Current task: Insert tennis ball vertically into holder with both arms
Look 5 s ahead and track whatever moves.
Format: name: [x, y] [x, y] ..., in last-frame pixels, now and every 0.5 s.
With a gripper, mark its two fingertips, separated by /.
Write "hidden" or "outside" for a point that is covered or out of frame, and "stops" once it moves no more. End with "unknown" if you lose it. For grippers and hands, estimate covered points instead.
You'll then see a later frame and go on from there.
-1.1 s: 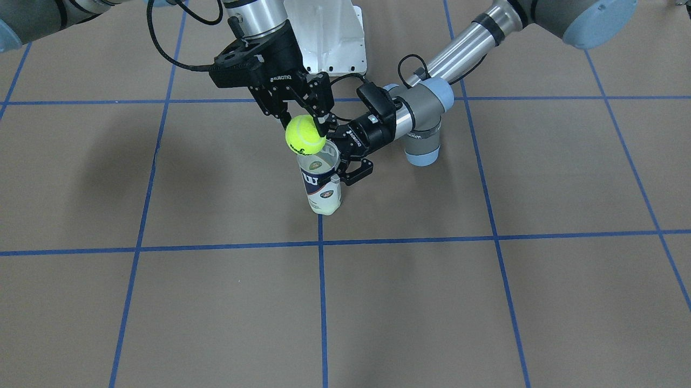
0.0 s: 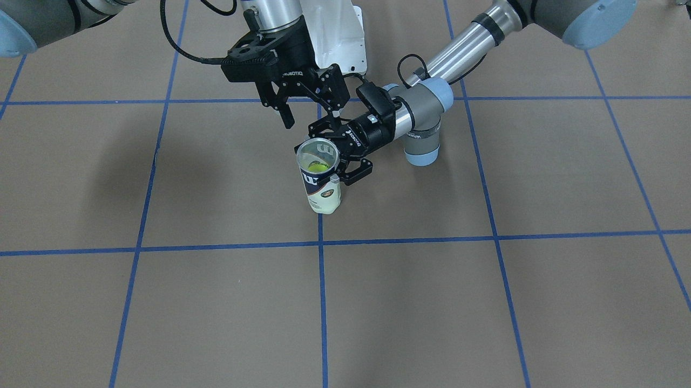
robot's left gripper: [316, 182]/[296, 152] [316, 181]/[295, 151] [313, 175]/[292, 144] [315, 174]/[293, 141] [332, 192]/[307, 158] [393, 237]/[363, 200] [554, 286]/[509, 241] outside outside outside outside
robot's right gripper: [337, 131]/[294, 128] [322, 136]/[276, 133] [227, 168]/[174, 163] [81, 216]/[17, 214] outside outside outside outside outside outside outside

